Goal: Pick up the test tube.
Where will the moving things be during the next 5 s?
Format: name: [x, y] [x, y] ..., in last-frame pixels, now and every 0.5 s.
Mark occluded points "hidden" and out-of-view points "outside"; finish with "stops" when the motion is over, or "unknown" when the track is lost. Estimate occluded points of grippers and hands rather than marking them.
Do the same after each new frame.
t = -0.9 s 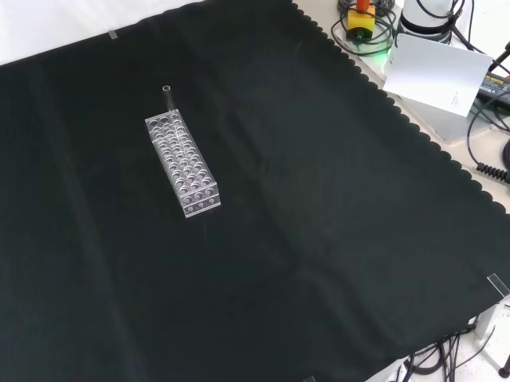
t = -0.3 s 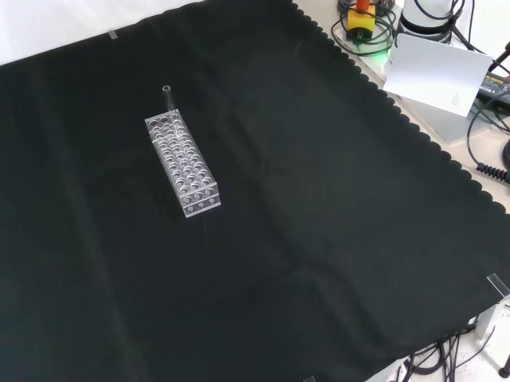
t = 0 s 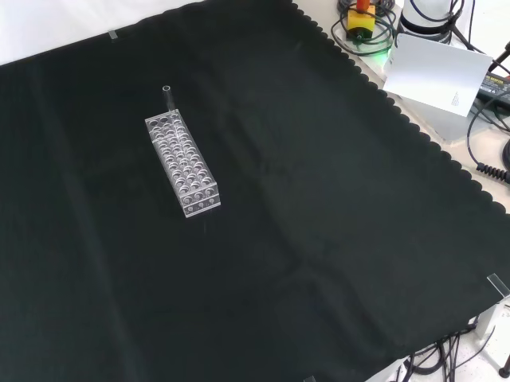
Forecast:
robot's hand: outside outside outside [172, 2] [167, 27] [171, 52] [177, 69] [177, 81] [174, 91] [175, 94] [176, 98]

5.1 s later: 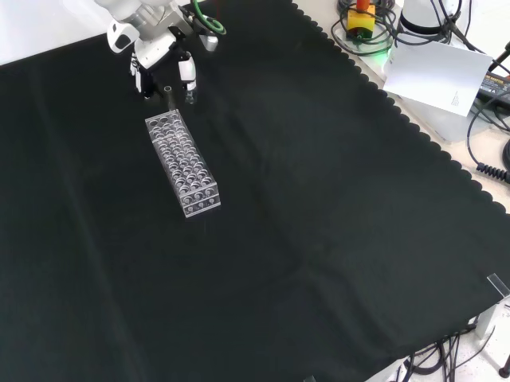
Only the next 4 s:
clear glass test tube: [173, 112] [171, 113] [171, 113] [173, 111] [168, 101] [164, 91] [160, 81] [160, 74] [161, 67]
robot's hand: [175, 99] [168, 94] [167, 93] [170, 89] [165, 76] [159, 65] [154, 52] [151, 37] [156, 33]

